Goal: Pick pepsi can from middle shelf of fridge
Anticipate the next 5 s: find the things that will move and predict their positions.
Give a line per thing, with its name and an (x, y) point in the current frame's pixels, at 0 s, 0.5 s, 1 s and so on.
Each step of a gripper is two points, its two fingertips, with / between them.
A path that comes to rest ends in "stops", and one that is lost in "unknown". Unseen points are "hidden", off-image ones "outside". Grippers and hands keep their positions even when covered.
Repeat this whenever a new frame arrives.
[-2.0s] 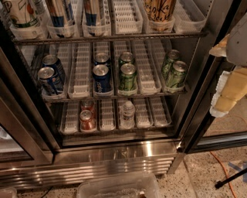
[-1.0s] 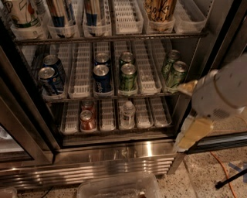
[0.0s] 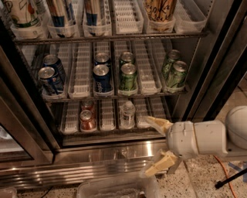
robot gripper: (142, 175)/(146, 119) (136, 173)/(141, 117) (130, 171)/(136, 116) (111, 161)/(127, 108) (97, 150)/(119, 96) (81, 136)/(109, 93) (76, 130)/(107, 91) (74, 130)/(108, 91) (67, 132)/(110, 92) (69, 130)/(110, 89) (76, 121)/(114, 85)

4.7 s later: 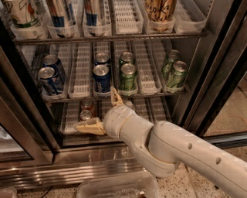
robot gripper: (74, 127)/(112, 87) (77, 118)/(115, 84) (79, 115)/(116, 84) (75, 120)/(114, 88) (64, 133)/(107, 100) (48, 142)/(90, 103) (39, 142)/(80, 101) (34, 136)/(75, 96) (33, 127)/(74, 89) (29, 119)/(73, 83) (27, 118)/(72, 82)

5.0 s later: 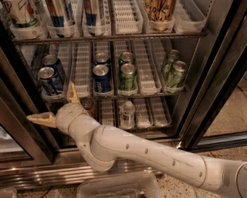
robot gripper: (27, 118)/(72, 82) (32, 118)/(76, 82) (36, 115)/(75, 82) (38, 111)/(71, 84) (40, 108)/(69, 85) (41, 106)/(67, 85) (42, 104)/(65, 85) (39, 102)/(62, 84) (40, 97)/(62, 80) (42, 93)/(63, 76) (44, 90)/(66, 73)

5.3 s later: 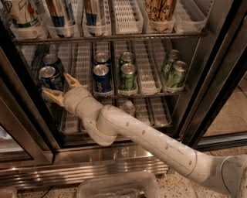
blue Pepsi can: (52, 80) (51, 80) (51, 79) (52, 79) (52, 79) (50, 78) (46, 76) (44, 74) (46, 74) (58, 82) (66, 92)
blue Pepsi can: (54, 68) (53, 67) (53, 67) (53, 67) (53, 67) (53, 67) (52, 69) (52, 72) (52, 73) (51, 79) (51, 81)
robot gripper: (42, 89)/(64, 73) (41, 88)/(62, 73) (40, 87)/(61, 73) (41, 86)/(61, 73) (41, 86)/(60, 73) (39, 85)/(59, 73) (35, 84)/(56, 70) (32, 82)/(54, 67) (34, 83)/(56, 67) (46, 92)/(66, 75) (54, 104)/(74, 85)

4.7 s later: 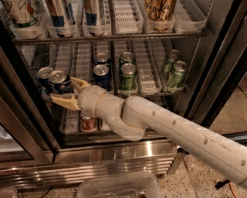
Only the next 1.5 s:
blue Pepsi can: (62, 85) (67, 96) (73, 106) (77, 114)
robot gripper: (50, 95)/(70, 78) (56, 108)/(76, 89) (63, 121)/(81, 99) (67, 130)/(85, 106)

